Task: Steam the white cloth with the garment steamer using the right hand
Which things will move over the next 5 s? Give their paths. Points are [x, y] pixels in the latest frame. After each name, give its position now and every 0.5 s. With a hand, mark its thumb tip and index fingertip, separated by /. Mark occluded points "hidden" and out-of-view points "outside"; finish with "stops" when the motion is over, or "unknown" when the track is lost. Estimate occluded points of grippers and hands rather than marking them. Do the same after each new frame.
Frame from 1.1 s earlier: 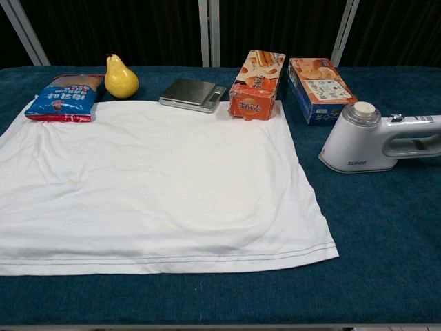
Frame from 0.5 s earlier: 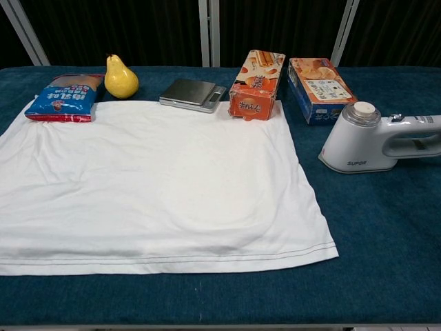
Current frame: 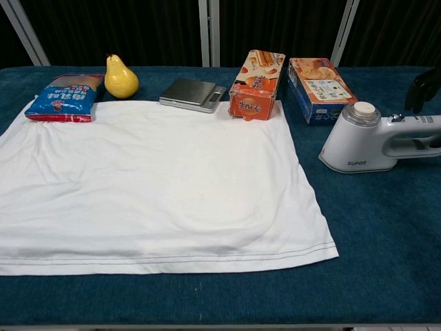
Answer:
white handheld garment steamer: [381, 138] [381, 139] [381, 140] [385, 143] [388, 153] [384, 158] [376, 156] [370, 140] [349, 113] [295, 95] [260, 118]
right robot hand: [430, 145]/[407, 109] [409, 155]/[394, 121] [401, 164]/[388, 122] [403, 172]/[394, 128] [405, 184]/[393, 137] [401, 186]/[386, 139] [388, 185]/[379, 137] [377, 166]/[374, 122] [355, 136]/[353, 91] [299, 119]/[300, 74] [264, 139]/[261, 96]
left robot hand: outside outside outside outside outside outside outside outside outside [21, 166]/[42, 135] [48, 188]/[79, 163]

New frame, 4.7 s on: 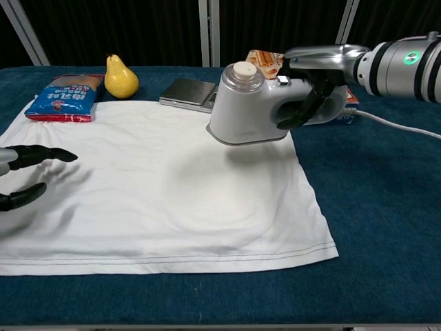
white handheld garment steamer: [273, 104] [252, 128] [239, 156] [242, 176] [231, 163] [238, 136] [231, 147] [229, 153] [260, 129] [327, 120] [376, 127]
right robot hand: [277, 126]/[276, 83] [255, 147]/[251, 106] [245, 173]/[235, 133] [251, 190]/[236, 149] [238, 177]/[226, 138] [243, 151]/[235, 113] [237, 163]/[228, 123] [235, 169]/[226, 129] [264, 147]/[259, 107] [330, 141]/[330, 99] [387, 151]/[377, 103]
left robot hand: [45, 186]/[77, 158] [50, 190]/[80, 167] [53, 193]/[81, 173] [52, 193]/[80, 173] [53, 193]/[80, 173] [53, 192]/[81, 172] [55, 191]/[82, 171] [56, 190]/[83, 171] [54, 187]/[81, 167] [36, 169]/[67, 149] [15, 150]/[49, 131]

